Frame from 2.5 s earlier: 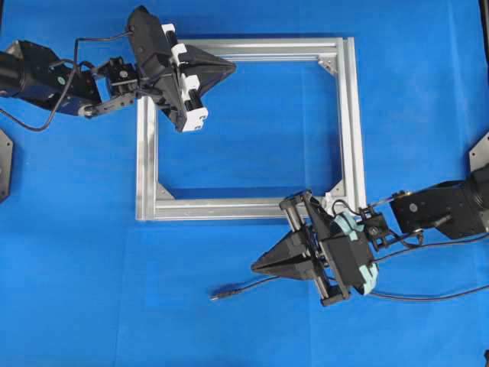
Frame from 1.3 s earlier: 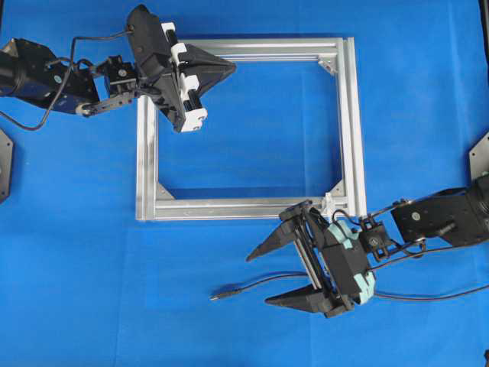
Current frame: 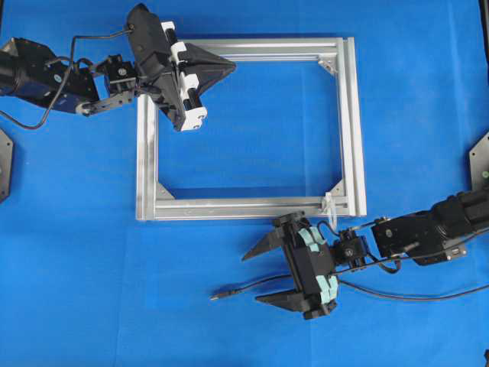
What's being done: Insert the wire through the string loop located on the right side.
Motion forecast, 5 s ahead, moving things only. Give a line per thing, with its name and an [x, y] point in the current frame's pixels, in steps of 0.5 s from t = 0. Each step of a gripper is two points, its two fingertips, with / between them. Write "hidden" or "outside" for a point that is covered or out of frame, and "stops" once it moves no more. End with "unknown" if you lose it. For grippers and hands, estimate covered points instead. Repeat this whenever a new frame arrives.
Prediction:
black wire with plug: [348, 286] [348, 281] [348, 282] [350, 281] [350, 281] [356, 279] [365, 276] [373, 274] [397, 255] [417, 235] [413, 206]
robot's right gripper: [248, 302]/[238, 263] [245, 283]/[245, 281] [245, 286]/[245, 284] [251, 287]/[251, 286] [251, 287]/[251, 286] [252, 287]/[251, 286] [252, 287]/[252, 286] [297, 284]/[296, 283] [368, 257]/[367, 255] [389, 248]/[388, 247] [377, 211]/[377, 210]

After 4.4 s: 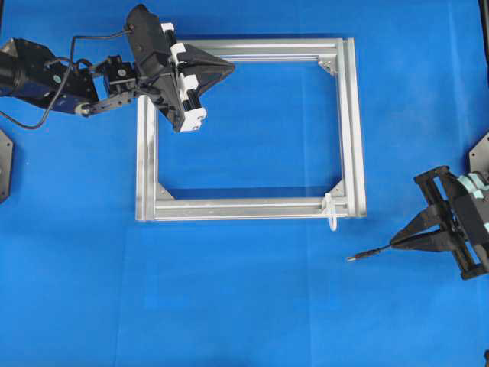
black wire with plug: [417, 240] [414, 211] [413, 202] [413, 202] [413, 202] [413, 202] [413, 202] [407, 203] [396, 207] stops
robot's left gripper: [227, 69]/[228, 72] [227, 70]/[228, 73] [227, 71]/[228, 74] [227, 71]/[228, 74] [227, 72]/[228, 75] [227, 71]/[228, 74] [227, 72]/[228, 75] [227, 72]/[228, 75] [228, 73]/[229, 76] [228, 81]/[229, 84] [226, 167]/[226, 171]
robot's right gripper: [389, 248]/[388, 247] [378, 217]/[378, 216] [376, 207]/[376, 206] [376, 207]/[375, 206] [375, 207]/[375, 206] [375, 207]/[375, 206] [375, 207]/[375, 205] [367, 207]/[367, 205] [336, 211]/[336, 209] stops

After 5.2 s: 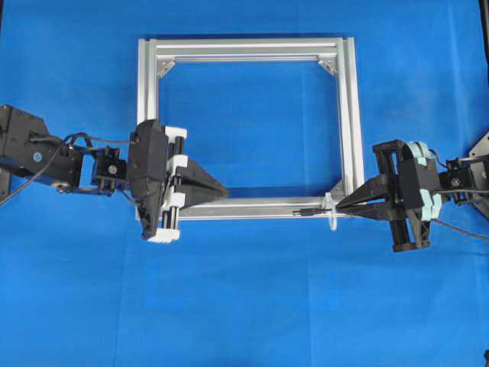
robot's left gripper: [219, 194]/[219, 197] [240, 197]/[240, 201] [309, 207]/[309, 210] [318, 207]/[318, 211] [318, 186]/[317, 237] [308, 191]/[307, 238] [308, 191]/[307, 238] [308, 191]/[307, 238] [307, 191]/[306, 238] [304, 212]/[304, 219] [304, 212]/[304, 219]

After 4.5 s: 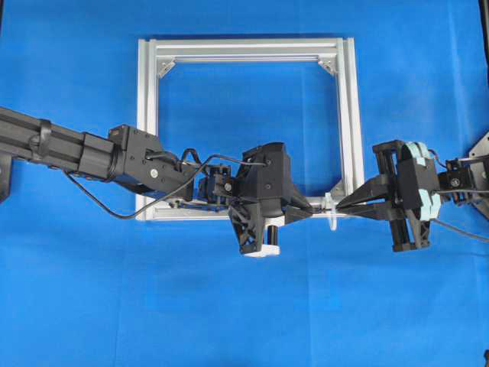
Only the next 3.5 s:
black wire with plug: [393, 209] [393, 209] [382, 211] [357, 216] [321, 220] [305, 217] [294, 213] [300, 210]
robot's left gripper: [304, 212]/[304, 219] [304, 212]/[304, 219] [298, 211]/[297, 219] [233, 202]/[233, 210] [156, 197]/[155, 205] [105, 190]/[104, 198] [103, 191]/[102, 199] [106, 174]/[100, 218]
robot's right gripper: [334, 210]/[333, 209] [335, 219]/[333, 202] [337, 237]/[331, 184] [338, 238]/[332, 185] stops

